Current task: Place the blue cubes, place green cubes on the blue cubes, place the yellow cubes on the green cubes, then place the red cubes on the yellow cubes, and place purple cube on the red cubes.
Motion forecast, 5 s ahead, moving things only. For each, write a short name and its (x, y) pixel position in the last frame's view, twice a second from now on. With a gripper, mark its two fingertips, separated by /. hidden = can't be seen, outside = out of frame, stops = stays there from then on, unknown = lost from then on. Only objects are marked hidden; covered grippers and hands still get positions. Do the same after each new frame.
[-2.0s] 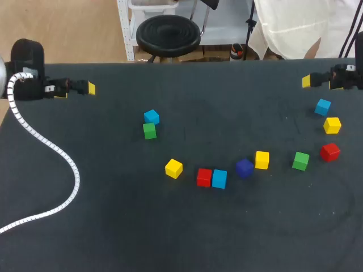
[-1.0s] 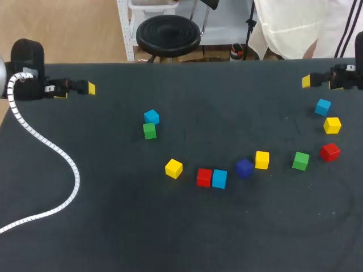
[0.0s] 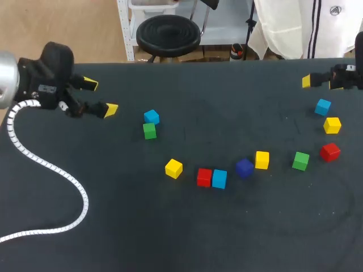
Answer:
robot's left gripper: (95, 87)/(114, 108) (116, 75)/(124, 103) (159, 70)/(156, 103) (150, 81)/(139, 107) (141, 73)/(137, 96) (141, 73)/(138, 98) (140, 85)/(146, 105) (153, 85)/(155, 103) (157, 85)/(160, 106) (154, 87)/(156, 108) (154, 87)/(156, 108)
robot's right gripper: (305, 85)/(331, 87) (305, 85)/(331, 87) (305, 85)/(331, 87) (305, 85)/(331, 87) (305, 85)/(331, 87) (305, 85)/(331, 87) (305, 85)/(331, 87) (305, 85)/(331, 87) (305, 85)/(331, 87) (305, 85)/(331, 87) (262, 101)/(286, 93)

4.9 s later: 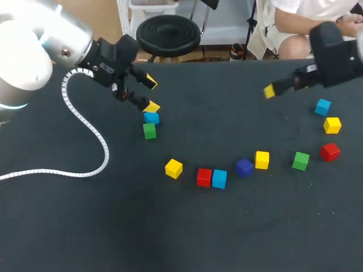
robot's right gripper: (271, 93)/(296, 87) (244, 125)/(262, 115) (245, 119)/(256, 113) (228, 173)/(228, 159) (226, 180)/(226, 167) (226, 187)/(224, 171) (233, 185)/(224, 161) (233, 184)/(226, 160) (247, 190)/(243, 167) (242, 192)/(233, 164) (235, 198)/(231, 168)

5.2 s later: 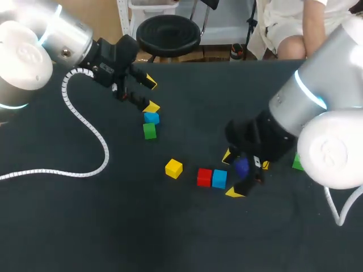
light blue cube: (220, 179) (220, 179) (220, 179) (220, 179) (220, 179) (220, 179) (219, 179) (218, 178) (218, 177) (217, 172) (216, 174)
robot's right gripper: (230, 194)/(227, 163) (229, 191)/(224, 162) (227, 199)/(224, 169) (231, 194)/(227, 164) (219, 189)/(217, 159) (220, 193)/(219, 163) (224, 183)/(220, 155) (218, 188)/(216, 161) (215, 186)/(216, 159) (215, 183)/(216, 164) (216, 179)/(215, 170)

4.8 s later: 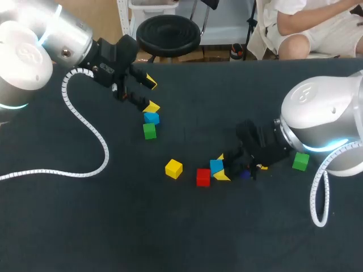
light blue cube: (217, 168) (214, 182) (223, 194) (223, 194) (223, 194) (223, 189) (223, 177) (219, 161) (215, 149) stops
robot's right gripper: (216, 177)/(216, 167) (214, 189)/(213, 180) (223, 203)/(222, 191) (229, 211)/(223, 180) (227, 201)/(220, 172) (223, 201)/(218, 180) (221, 189)/(219, 179) (222, 160)/(220, 150) (214, 153)/(211, 143) (213, 151)/(210, 141) (215, 156)/(215, 147)

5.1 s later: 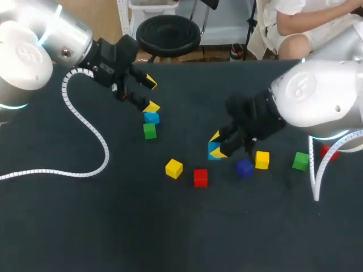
light blue cube: (215, 151) (213, 141) (207, 144) (206, 139) (205, 139) (204, 135) (204, 136) (202, 133) stops
robot's right gripper: (214, 155)/(214, 145) (211, 144)/(211, 135) (206, 148)/(205, 139) (205, 140)/(204, 131) (205, 144)/(204, 135) (202, 137)/(201, 129) (203, 139)/(202, 130) (202, 136)/(201, 128) stops

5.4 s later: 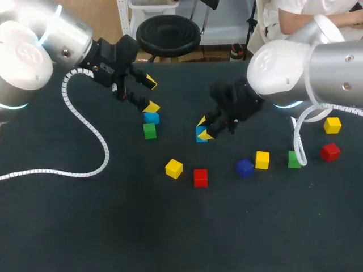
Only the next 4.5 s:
robot's right gripper: (201, 137)/(200, 129) (202, 136)/(201, 128) (202, 139)/(201, 126) (215, 138)/(212, 114) (255, 147)/(256, 122) (268, 154)/(270, 127) (285, 149)/(292, 123) (331, 130)/(341, 101) (335, 106)/(350, 82) (321, 99)/(332, 78)

